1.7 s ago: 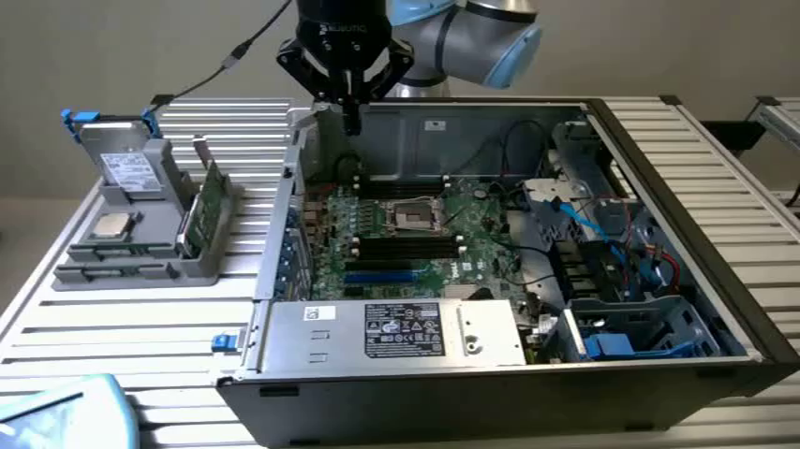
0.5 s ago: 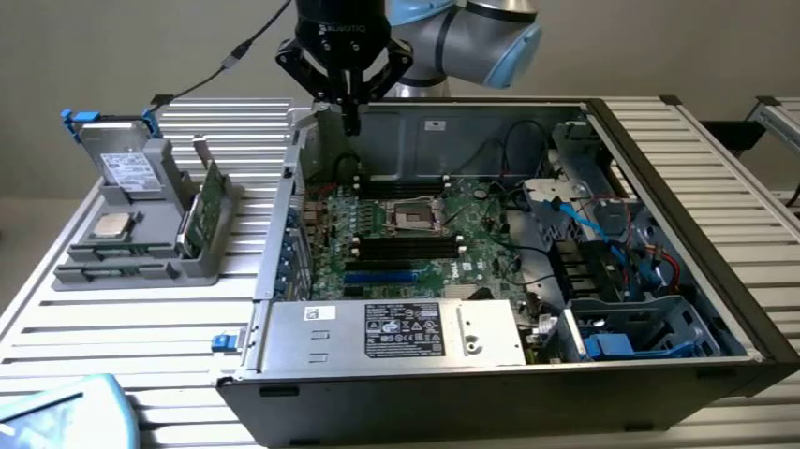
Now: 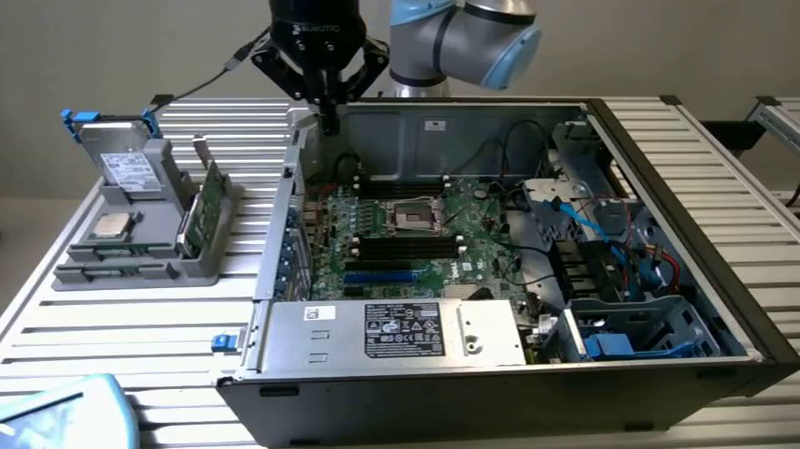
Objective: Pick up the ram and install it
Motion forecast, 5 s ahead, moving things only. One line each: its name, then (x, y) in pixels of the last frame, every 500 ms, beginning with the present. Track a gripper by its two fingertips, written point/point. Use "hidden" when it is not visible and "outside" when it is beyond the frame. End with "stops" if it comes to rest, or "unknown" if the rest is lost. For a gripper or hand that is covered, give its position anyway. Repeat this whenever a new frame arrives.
gripper: (331, 129)/(330, 129) (308, 129)/(308, 129) (285, 129)/(285, 129) (263, 130)/(262, 130) (240, 130)/(239, 130) (217, 130)/(217, 130) (195, 131)/(194, 131) (173, 131)/(172, 131) (151, 132)/(150, 132) (129, 133)/(128, 133) (107, 133)/(106, 133)

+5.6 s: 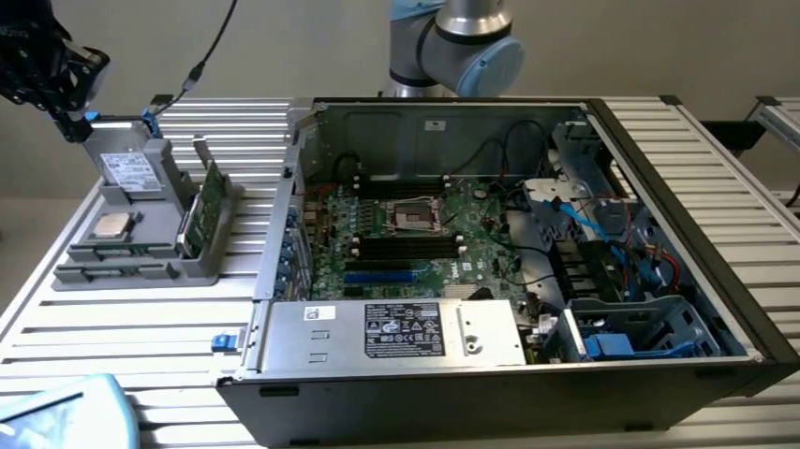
gripper: (81, 134)/(80, 134) (61, 135)/(61, 135) (61, 135)/(61, 135) (61, 135)/(61, 135) (61, 135)/(61, 135) (60, 135)/(60, 135) stops

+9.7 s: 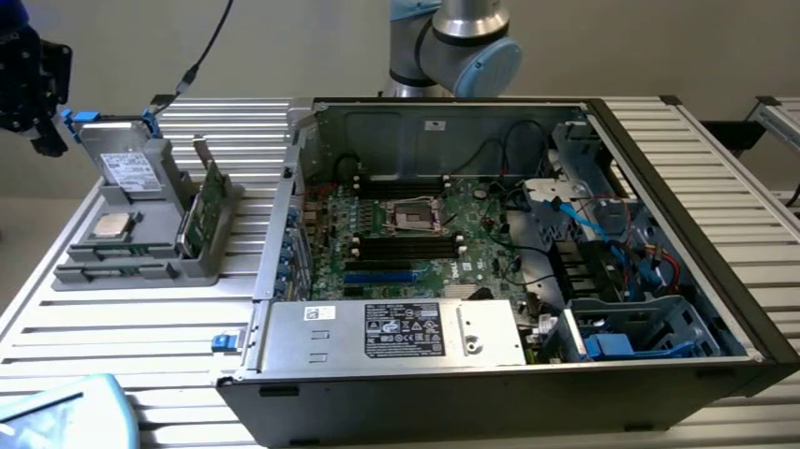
gripper: (55, 150)/(54, 150) (60, 147)/(49, 156) (63, 145)/(47, 160) (63, 146)/(49, 161) (63, 151)/(50, 166) (62, 156)/(50, 172) (65, 161)/(53, 177) (69, 167)/(58, 182) (71, 174)/(60, 190) (70, 177)/(59, 194) (74, 182)/(64, 198)

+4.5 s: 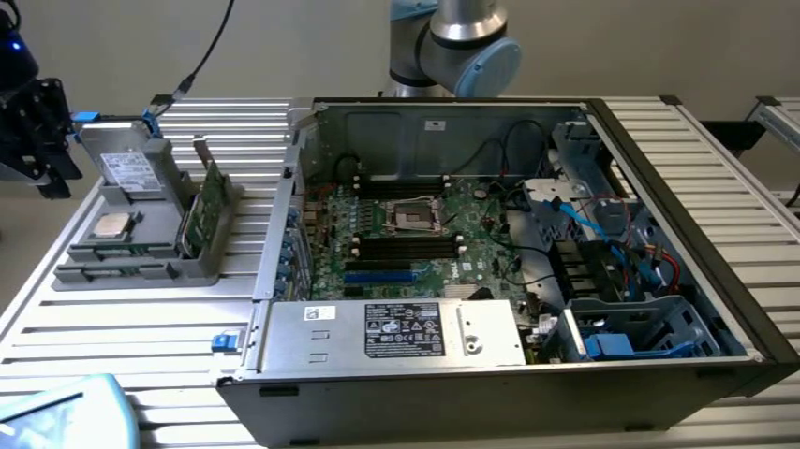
gripper: (70, 177)/(59, 194) (74, 182)/(64, 198) (79, 188)/(69, 204) (82, 194)/(72, 211) (84, 203)/(74, 220) (87, 212)/(78, 229) (97, 220)/(88, 237) (103, 225)/(95, 243) (107, 230)/(99, 247) (111, 234)/(103, 252) (114, 239)/(107, 256)

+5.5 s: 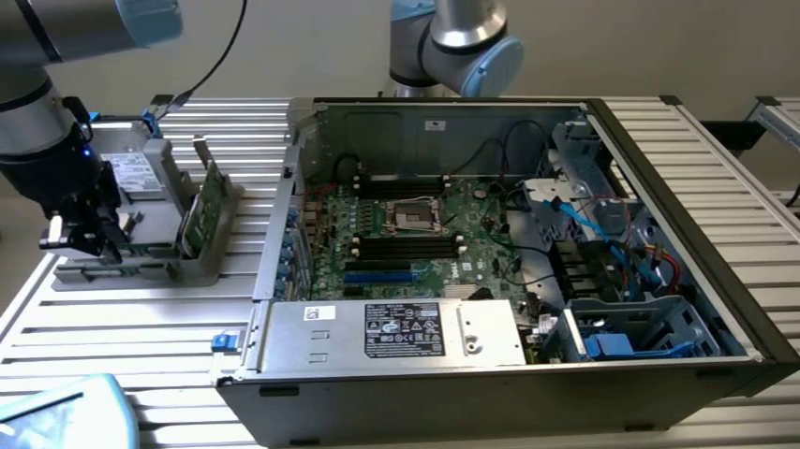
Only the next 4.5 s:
gripper: (117, 243)/(111, 260) (118, 247)/(111, 264) (118, 251)/(112, 268) (121, 255)/(115, 272) (124, 260)/(119, 277) (127, 263)/(122, 280) stops

